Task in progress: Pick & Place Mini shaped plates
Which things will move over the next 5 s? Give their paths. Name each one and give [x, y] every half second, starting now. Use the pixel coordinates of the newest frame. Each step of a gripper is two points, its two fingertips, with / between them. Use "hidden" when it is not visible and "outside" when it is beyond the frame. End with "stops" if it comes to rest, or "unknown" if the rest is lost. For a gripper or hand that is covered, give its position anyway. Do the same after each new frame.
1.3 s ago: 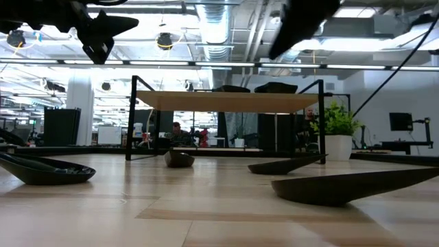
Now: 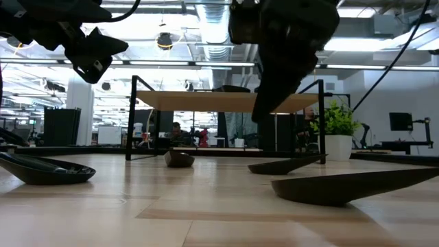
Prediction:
robot's right gripper: [253, 121]/[253, 122] [256, 143]/[256, 142] [262, 157]/[261, 156] [264, 161]/[263, 159] [270, 164]/[268, 161] [268, 163]/[266, 160] [263, 162]/[261, 159] [258, 166]/[257, 163] [261, 166]/[259, 163] [266, 167]/[264, 165] [265, 166]/[265, 166]

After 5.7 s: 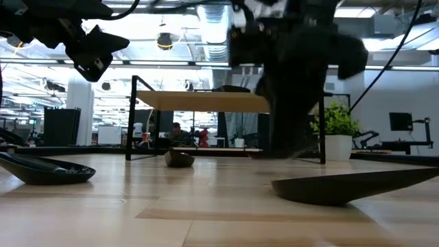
robot's left gripper: [126, 43]/[110, 15] [127, 43]/[111, 16] [137, 23]/[119, 2] outside outside outside outside outside outside outside outside
robot's right gripper: [271, 151]/[271, 151] [245, 74]/[245, 74] outside outside outside outside outside outside outside outside outside

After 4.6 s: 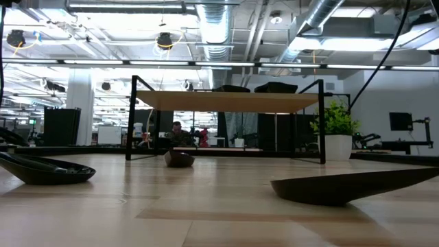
black teardrop mini plate: hidden hidden hidden hidden hidden [132, 16] [121, 71] [103, 163] stops
black teardrop mini plate: [44, 170] [44, 170] [44, 170] [44, 170] [44, 170] [44, 170] [32, 172] [12, 176] stops
robot's left gripper: outside outside outside outside outside outside outside outside [89, 59]/[87, 57] [44, 107]/[26, 102] [77, 130]/[55, 131]
robot's right gripper: outside outside outside outside outside outside outside outside outside [228, 20]/[225, 29] [245, 66]/[242, 73]

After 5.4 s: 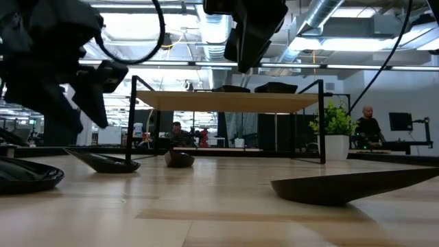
robot's left gripper: [103, 127]/[81, 131] [100, 146]/[77, 152] [79, 133]/[59, 135] [64, 139]/[39, 137] [81, 149]/[53, 150] [92, 155]/[64, 156] [99, 155]/[76, 157] [92, 161]/[67, 163] [100, 161]/[76, 164] [101, 168]/[76, 170] [99, 168]/[79, 171]
robot's right gripper: [245, 67]/[242, 73] [252, 68]/[248, 75] [260, 68]/[256, 75] [261, 67]/[257, 74] [266, 63]/[261, 71] stops

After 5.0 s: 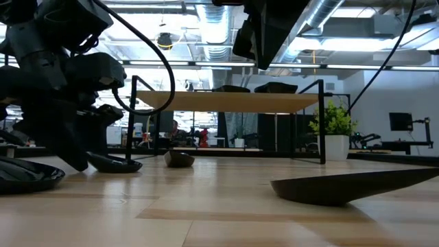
black teardrop mini plate: [109, 163] [109, 163] [109, 163] [112, 164] [115, 164] [119, 164] stops
robot's left gripper: [99, 168]/[79, 171] [93, 168]/[73, 170] [87, 168]/[68, 170] [88, 167]/[72, 168] [96, 147]/[82, 146] [110, 115]/[97, 111] [112, 129]/[94, 125] [114, 146]/[94, 144] [109, 157]/[86, 154] [109, 157]/[84, 154] [115, 156]/[87, 155]
robot's right gripper: [267, 62]/[262, 70] [270, 64]/[265, 71] [270, 63]/[265, 71] [270, 64]/[265, 71] [270, 64]/[265, 71] [271, 63]/[266, 71] stops

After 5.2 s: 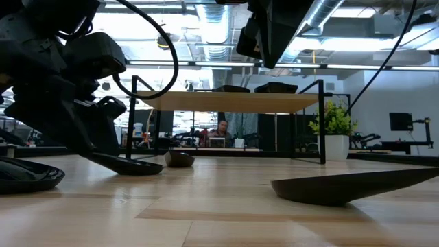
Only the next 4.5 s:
black teardrop mini plate: [121, 164] [121, 164] [124, 164] [128, 164] [130, 164] [134, 163] [144, 159] [149, 161] [153, 165] [153, 165]
robot's left gripper: [114, 156]/[87, 155] [111, 170]/[84, 171] [111, 169]/[90, 172] [106, 170]/[96, 170] [106, 169]/[96, 169] [105, 168]/[99, 169] [107, 157]/[105, 157] [111, 130]/[111, 130] [123, 129]/[117, 129] [138, 129]/[120, 125]

